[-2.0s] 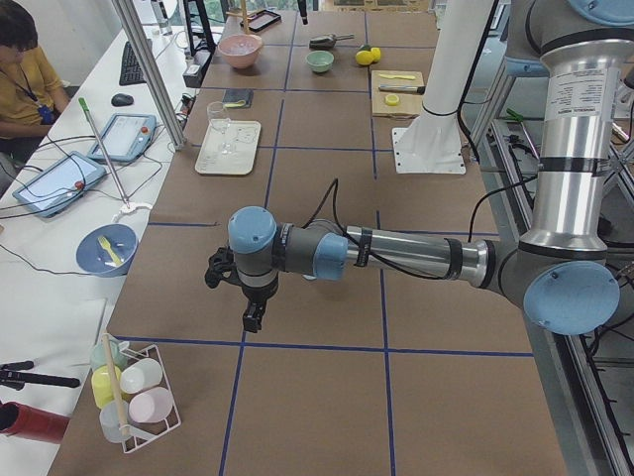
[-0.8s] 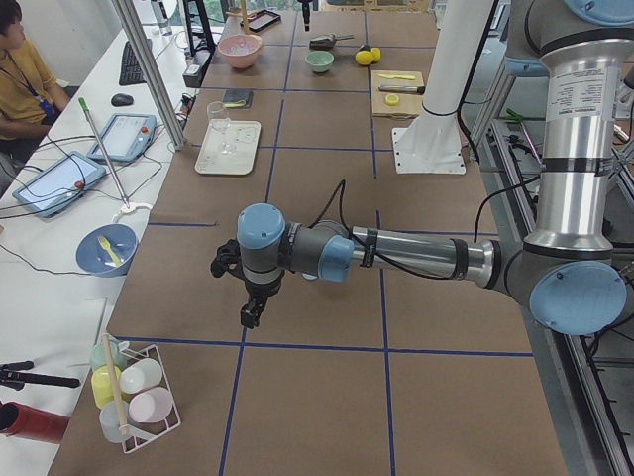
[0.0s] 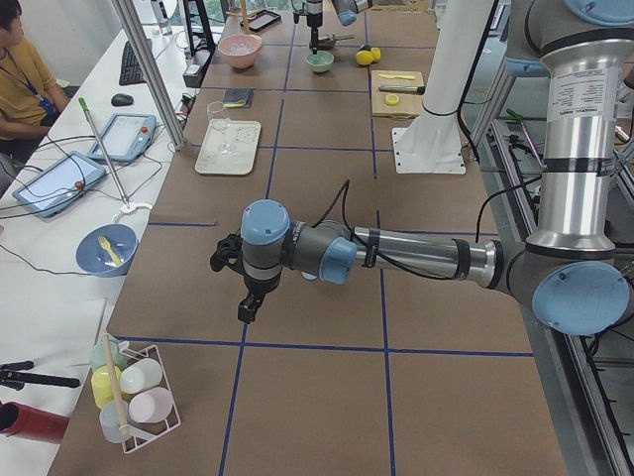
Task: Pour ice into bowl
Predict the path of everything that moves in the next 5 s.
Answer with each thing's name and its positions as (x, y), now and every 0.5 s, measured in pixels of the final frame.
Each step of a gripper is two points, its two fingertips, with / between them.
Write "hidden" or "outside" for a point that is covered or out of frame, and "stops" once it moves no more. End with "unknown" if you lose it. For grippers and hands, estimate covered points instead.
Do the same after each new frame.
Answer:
green bowl: (320, 61) (314, 61) (308, 61) (299, 82) (302, 109) (310, 134) (318, 157) stops
robot's left gripper: (251, 319)/(270, 289) (250, 317)/(269, 287) (249, 313)/(269, 284) (251, 306)/(271, 277) (253, 293)/(273, 266) (247, 272)/(270, 248) (262, 257)/(279, 232) (282, 257)/(292, 231) (303, 264)/(307, 237) (312, 260)/(317, 235) (321, 272)/(325, 248)
robot's right gripper: (316, 54)/(316, 47) (318, 60)/(318, 55) (314, 58)/(314, 58) (303, 76)/(304, 76) (311, 115)/(311, 114) (318, 142)/(318, 141) (322, 150)/(325, 147) (301, 127)/(311, 121) (278, 100)/(289, 95) (277, 96)/(286, 90) (277, 94)/(285, 88)

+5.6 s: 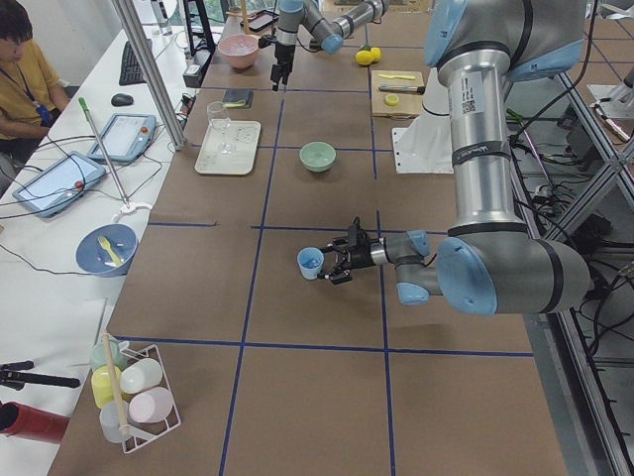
light blue cup: (310, 264) (309, 261) (308, 260) (308, 261) (308, 260) (307, 256) (304, 239) (304, 215) (306, 183) (314, 166) (321, 153)
robot's left gripper: (317, 275)/(320, 252) (310, 271)/(313, 249) (304, 274)/(306, 251) (302, 278)/(304, 255) (302, 278)/(304, 256) (302, 277)/(304, 257) (296, 258)/(301, 243) (292, 218)/(301, 208) (294, 188)/(303, 186) (311, 165)/(318, 169) (312, 150)/(317, 163)
robot's right gripper: (277, 91)/(285, 85) (277, 90)/(286, 84) (277, 90)/(286, 84) (278, 90)/(286, 84) (278, 90)/(286, 84) (278, 89)/(286, 83) (277, 85)/(285, 80) (273, 76)/(282, 71) (275, 64)/(284, 61) (280, 59)/(288, 55) (282, 56)/(291, 53)

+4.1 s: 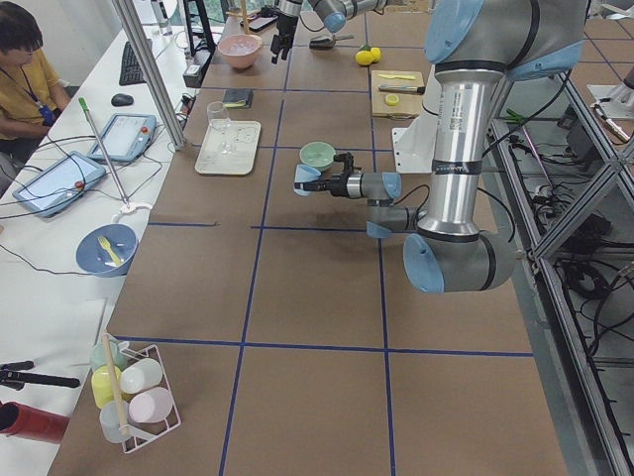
light blue cup: (306, 179) (315, 164) (320, 152) (319, 148) (317, 150) (316, 162) (314, 173) (310, 195) (304, 223) (301, 236) (298, 246)
robot's left gripper: (295, 184)/(304, 183) (312, 164)/(319, 169) (312, 148)/(317, 162) (310, 139)/(313, 156) (311, 136)/(313, 153) (310, 137)/(312, 154) (307, 155)/(311, 170) (294, 208)/(303, 213) (292, 235)/(302, 229) (294, 252)/(302, 239) (292, 260)/(298, 244)

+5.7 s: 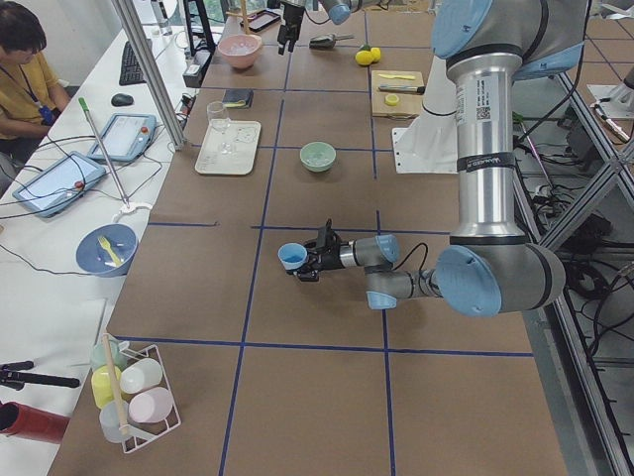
robot's left gripper: (287, 272)/(291, 255) (287, 276)/(291, 260) (288, 278)/(292, 262) (288, 279)/(292, 262) (289, 281)/(293, 264) (295, 287)/(301, 265) (312, 291)/(321, 270) (332, 292)/(346, 272) (305, 305)/(323, 285) (250, 289)/(265, 264) (228, 267)/(238, 239)
robot's right gripper: (282, 55)/(291, 53) (282, 55)/(291, 53) (283, 55)/(291, 53) (283, 55)/(291, 53) (283, 56)/(291, 53) (283, 56)/(291, 53) (282, 57)/(291, 54) (283, 57)/(291, 54) (285, 62)/(294, 59) (301, 101)/(309, 95) (319, 140)/(326, 131)

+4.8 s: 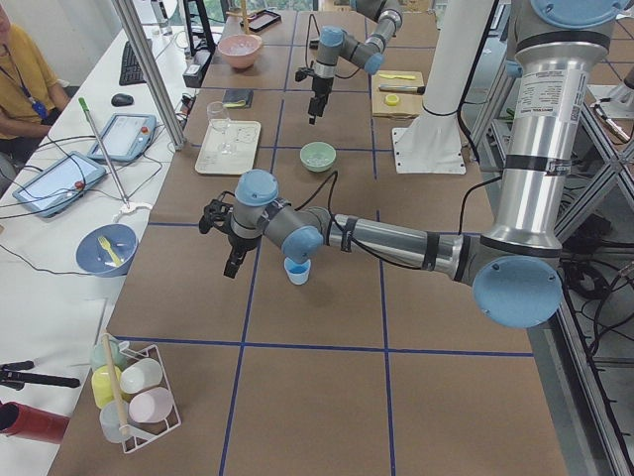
green bowl: (318, 157) (318, 157) (318, 154) (317, 141) (316, 118) (315, 95) (314, 74) stops
robot's left gripper: (231, 274)/(244, 248) (228, 267)/(238, 239) (229, 269)/(238, 240) (232, 284)/(246, 256) (248, 308)/(258, 277) (253, 315)/(261, 282) (256, 303)/(264, 270) (257, 302)/(264, 269) (259, 306)/(266, 272) (262, 315)/(269, 281) (258, 318)/(264, 285)
robot's right gripper: (313, 125)/(320, 118) (320, 147)/(327, 138) (321, 150)/(323, 147) (321, 132)/(321, 132) (316, 98)/(316, 98) (317, 77)/(317, 77) (316, 68)/(316, 68) (318, 65)/(318, 65) (317, 64)/(318, 61) (308, 46)/(311, 41) (303, 23)/(305, 17)

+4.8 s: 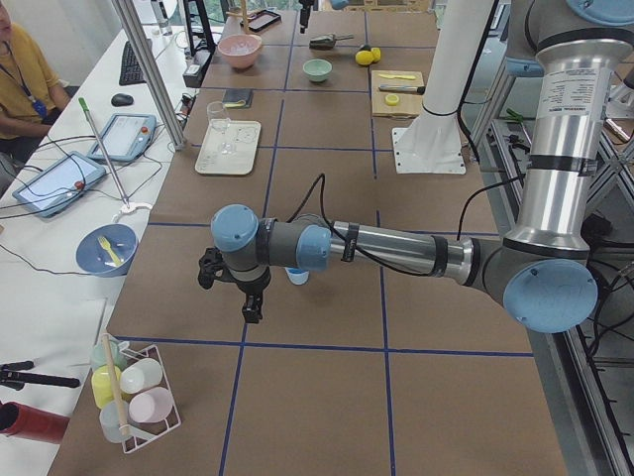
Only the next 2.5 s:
robot's left gripper: (258, 317)/(265, 284) (265, 325)/(271, 291) (278, 337)/(281, 302) (280, 339)/(283, 303) (278, 352)/(279, 315) (277, 360)/(278, 323)
robot's right gripper: (304, 34)/(307, 29) (306, 13)/(307, 7) (309, 5)/outside (311, 8)/(310, 2) (308, 10)/(307, 3) (305, 9)/(305, 2)

